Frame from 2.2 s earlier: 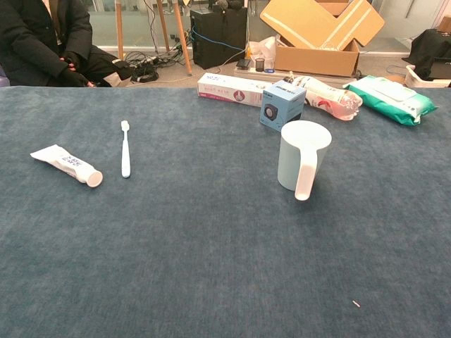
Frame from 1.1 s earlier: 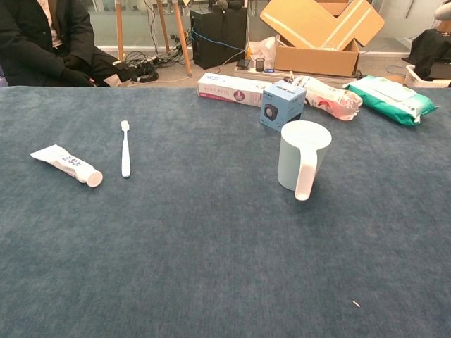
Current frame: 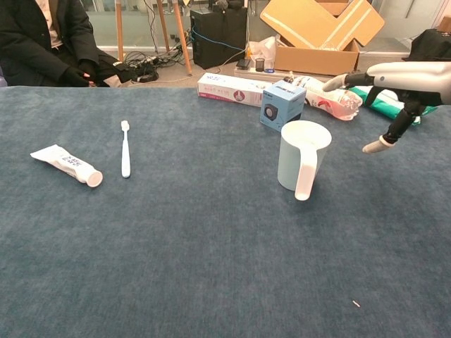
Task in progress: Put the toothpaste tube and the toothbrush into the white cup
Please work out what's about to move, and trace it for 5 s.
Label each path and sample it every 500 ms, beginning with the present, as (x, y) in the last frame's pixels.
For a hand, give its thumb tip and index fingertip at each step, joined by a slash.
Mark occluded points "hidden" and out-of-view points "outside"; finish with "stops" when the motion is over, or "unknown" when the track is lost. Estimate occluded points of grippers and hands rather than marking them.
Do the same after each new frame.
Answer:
white cup with handle: (303, 156) (303, 156) (303, 156) (303, 156) (303, 156) (304, 157) (290, 143) (255, 136) (221, 139) (200, 140) (191, 142)
right robot hand: (364, 150)/(324, 89) (335, 164)/(297, 107) (319, 168)/(285, 114) (316, 170)/(284, 117) (312, 169)/(282, 127) (311, 168)/(289, 129) (299, 154)/(277, 111) (262, 147)/(243, 102) (225, 149)/(211, 106) (203, 149)/(192, 108) (191, 150)/(184, 111)

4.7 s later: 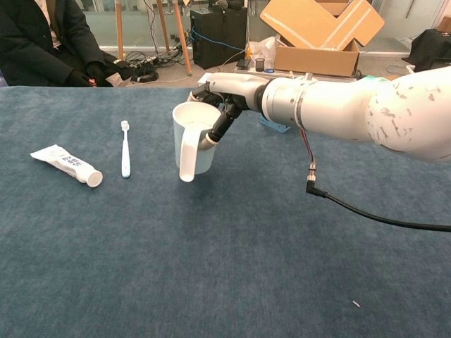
white cup with handle: (195, 138) (187, 144) (183, 144) (182, 149) (180, 151) stops
left robot hand: outside outside outside outside outside outside outside outside outside (0, 134)/(30, 130) (19, 142)/(68, 141)
right robot hand: (197, 146)/(188, 106) (187, 153)/(180, 113) (183, 152)/(176, 114) (182, 157)/(176, 118) (180, 159)/(173, 120) (183, 162)/(168, 115) (196, 151)/(177, 101) (252, 132)/(217, 71) (402, 118)/(353, 16) outside outside

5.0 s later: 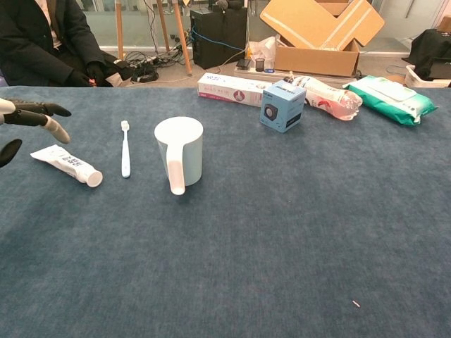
white toothpaste tube: (69, 164) (69, 164) (69, 164) (69, 164) (68, 164) (58, 167) (42, 172) stops
left robot hand: (19, 142)/(68, 141) (54, 142)/(101, 144) (67, 149)/(108, 150) (73, 148)/(107, 150) (63, 148)/(92, 153) (45, 150)/(68, 159) (32, 149)/(53, 160) (36, 162)/(60, 151) (43, 181)/(67, 149) (47, 184)/(63, 155) (50, 181)/(60, 160)

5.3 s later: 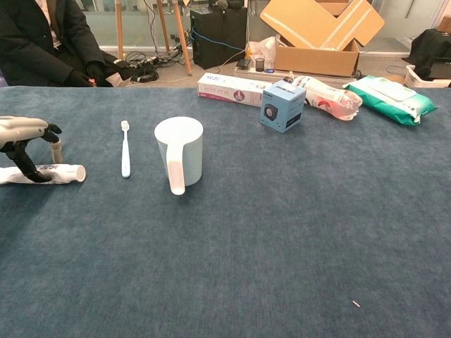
white toothpaste tube: (39, 174) (39, 175) (37, 175) (33, 158) (30, 110) (56, 59) (114, 42) (147, 51) (156, 75) (159, 97) (161, 120)
left robot hand: (50, 179)/(58, 163) (50, 181)/(54, 166) (51, 179)/(50, 165) (42, 159)/(41, 141) (30, 106)/(28, 82) (51, 46)/(46, 23) (109, 20)/(103, 1) (146, 36)/(142, 13) (158, 64)/(153, 42) (161, 86)/(156, 66) (163, 110)/(158, 88)

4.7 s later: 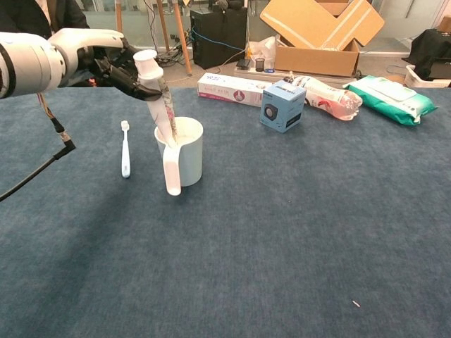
white toothpaste tube: (159, 105) (163, 125) stops
left robot hand: (160, 94)/(155, 74) (165, 117)/(162, 94) (168, 120)/(176, 97) (147, 109)/(159, 74) (60, 90)/(83, 56) (15, 92)/(55, 83) (38, 123)/(77, 123) (63, 135)/(100, 136) (84, 142)/(119, 143) (96, 151)/(129, 153) (97, 157)/(131, 160)

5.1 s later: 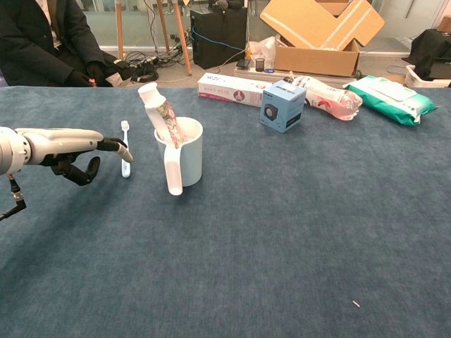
left robot hand: (97, 158)/(132, 161) (99, 168)/(133, 170) (99, 171)/(133, 173) (94, 169)/(126, 170) (77, 158)/(107, 158) (71, 140)/(98, 136) (93, 176)/(104, 123) (97, 164)/(97, 112) (101, 162)/(97, 111) (104, 165)/(99, 114) (105, 166)/(101, 116)

